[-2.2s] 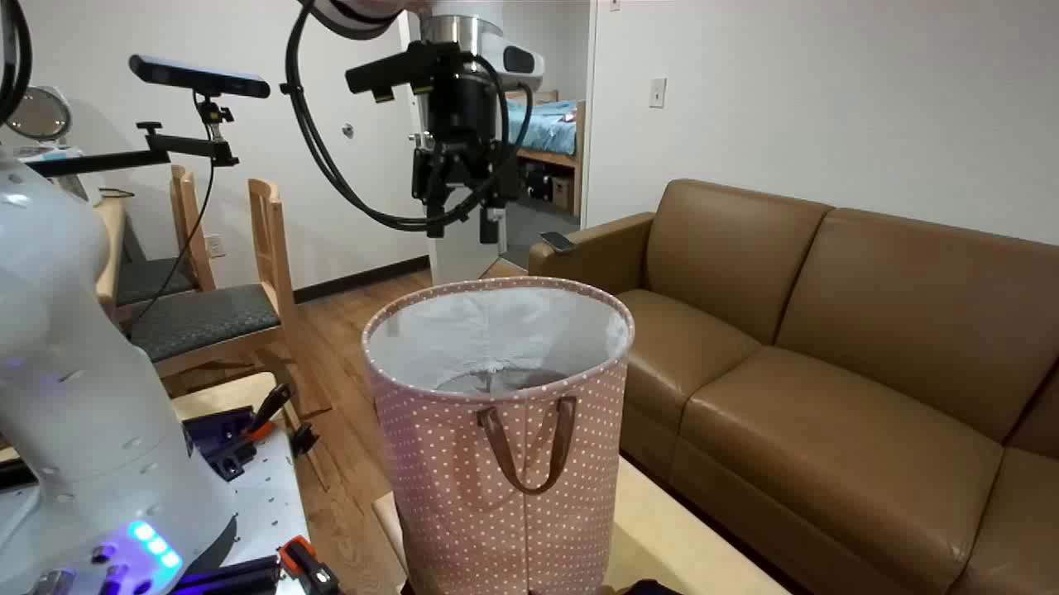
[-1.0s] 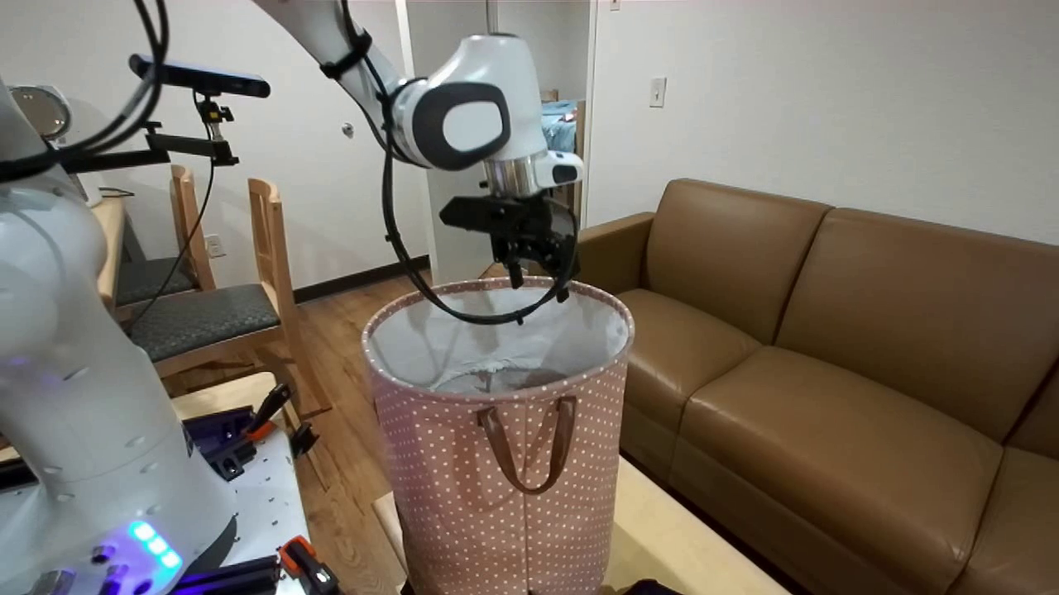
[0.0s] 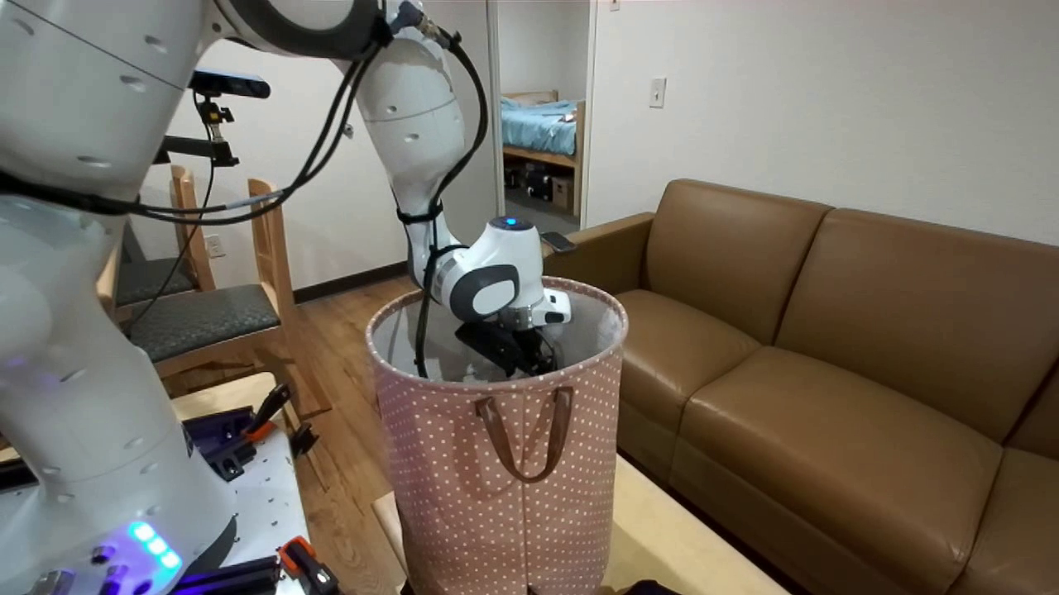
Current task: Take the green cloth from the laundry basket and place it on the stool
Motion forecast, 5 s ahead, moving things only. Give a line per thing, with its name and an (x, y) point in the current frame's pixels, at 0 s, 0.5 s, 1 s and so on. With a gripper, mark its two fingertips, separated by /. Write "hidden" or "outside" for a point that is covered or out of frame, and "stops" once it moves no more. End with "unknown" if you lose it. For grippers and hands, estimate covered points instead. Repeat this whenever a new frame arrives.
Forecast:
gripper: (542, 396)/(512, 376) (529, 430)/(501, 405) (517, 452)/(492, 424) (507, 458)/(483, 428) (517, 462)/(493, 434) (493, 483)/(472, 451) (485, 496)/(473, 471) (491, 482)/(488, 475) (507, 450)/(505, 445) (521, 420)/(518, 415) (531, 391)/(528, 386)

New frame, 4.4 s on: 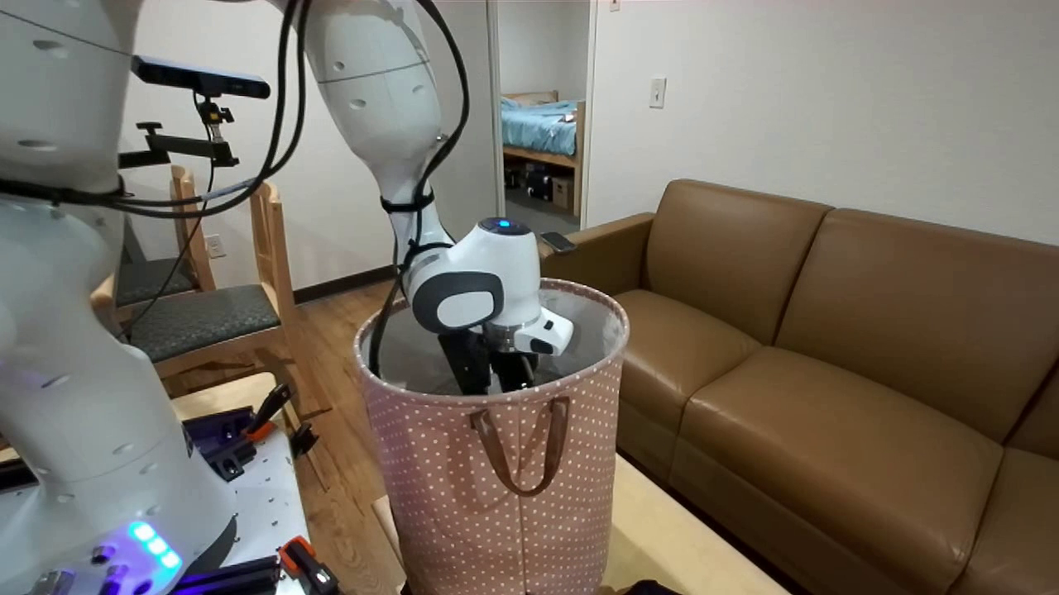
green cloth: hidden hidden (525, 407) (538, 358) (546, 314) (564, 269) (687, 305) (761, 307) (683, 221) (629, 193) (616, 190)
pink polka-dot laundry basket: (493, 443) (494, 443) (495, 443) (498, 443) (498, 445) (501, 447) (524, 455) (550, 463) (544, 459) (534, 455) (534, 455)
light blue cloth: hidden hidden hidden hidden hidden (497, 417) (521, 449) (538, 472) (521, 436) hidden hidden
gripper: (519, 425)/(516, 420) (528, 399)/(526, 394) (538, 360)/(535, 355) (563, 300)/(559, 296) (562, 230)/(558, 225) (564, 149)/(561, 145) (703, 203)/(697, 193) (820, 206)/(810, 197) (709, 59)/(699, 61) outside outside

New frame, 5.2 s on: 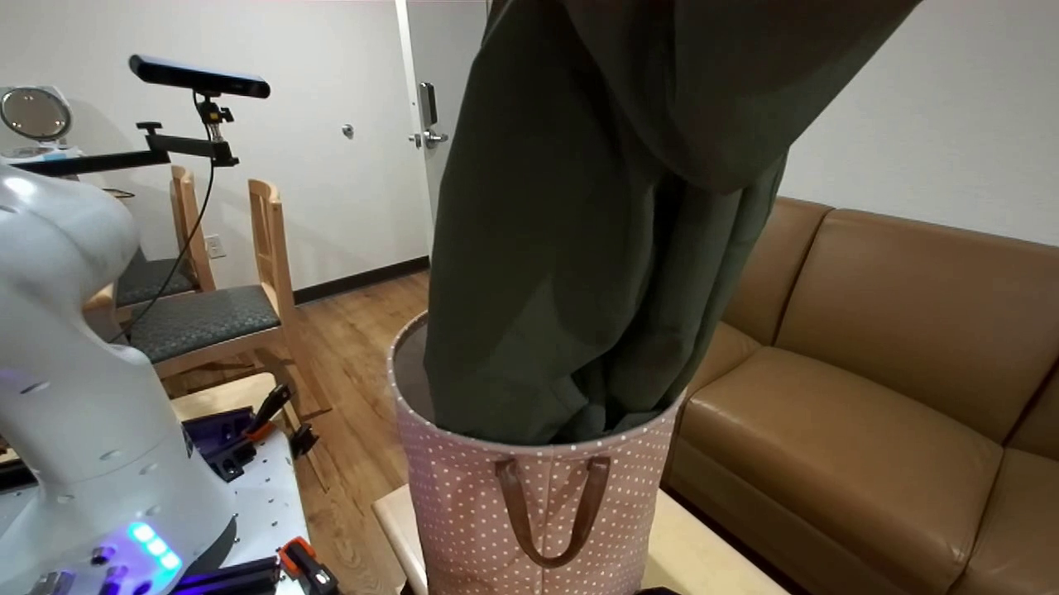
green cloth: (619, 190) (634, 199) (760, 338) (720, 449) (624, 495) (589, 510) (591, 500) (603, 489) (612, 485) stops
pink polka-dot laundry basket: (534, 455) (534, 456) (533, 455) (536, 456) (541, 458) (553, 462) stops
gripper: outside outside (842, 71)/(833, 66) (753, 347)/(747, 339) (721, 502)/(714, 494) outside (745, 578)/(709, 539) (771, 517)/(710, 460) (801, 442)/(709, 396) (704, 445)/(616, 411) (646, 451)/(563, 433)

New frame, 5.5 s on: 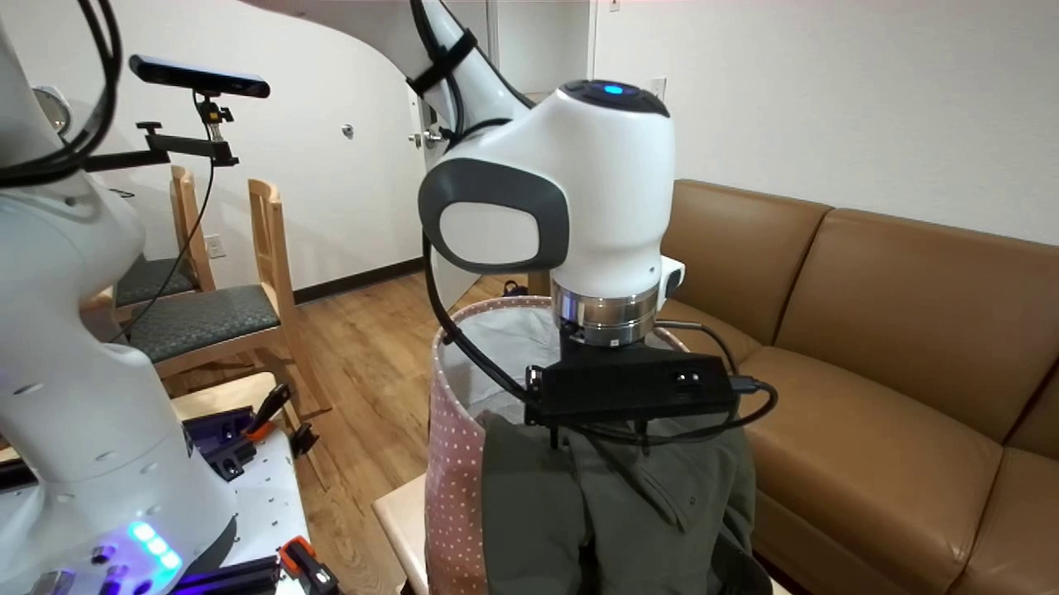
green cloth: (616, 484) (618, 486) (620, 487) (620, 481) (634, 476) (678, 486) (706, 491) (701, 496) (679, 504) (682, 501) (682, 496)
gripper: (635, 437)/(556, 442) (618, 453)/(575, 464) (609, 466)/(601, 468) (641, 442)/(636, 443) (696, 367)/(689, 368) (778, 269)/(768, 270) (861, 160)/(848, 161) (966, 330)/(953, 328) (853, 505)/(845, 502) (773, 525)/(753, 518) (842, 555)/(761, 527)

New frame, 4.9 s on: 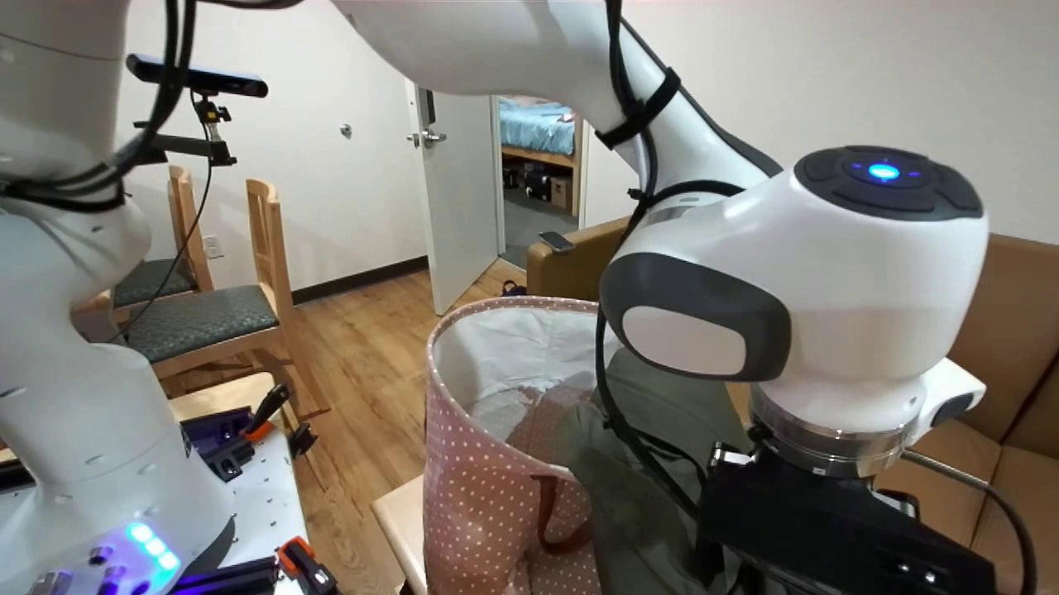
green cloth: (682, 496) (686, 494) (688, 492) (688, 489) (688, 488) (688, 488) (688, 488) (692, 489) (696, 491) (701, 492) (708, 488)
gripper: (827, 555)/(757, 529) (863, 517)/(734, 491) (721, 445)/(618, 455) (618, 429)/(539, 456) (589, 436)/(527, 481) (612, 420)/(556, 474) (617, 405)/(548, 437) (637, 407)/(567, 426) (643, 460)/(592, 471) (635, 469)/(618, 473) (652, 434)/(651, 434)

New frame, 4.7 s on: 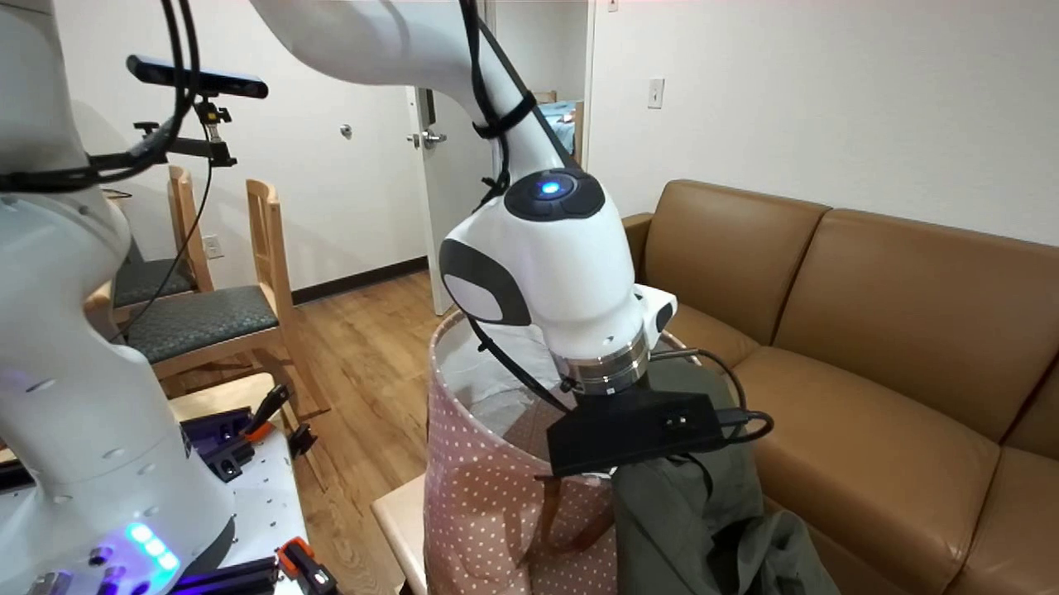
green cloth: (703, 491) (712, 486) (720, 493) (724, 515) (720, 527) stops
gripper: (635, 462)/(634, 462) (672, 395)/(670, 396) (775, 354)/(772, 354) (912, 450)/(909, 450) (858, 570)/(857, 569) outside outside/(740, 590) (838, 482)/(731, 484) (813, 458)/(709, 469) (745, 407)/(669, 437) (678, 427)/(622, 470)

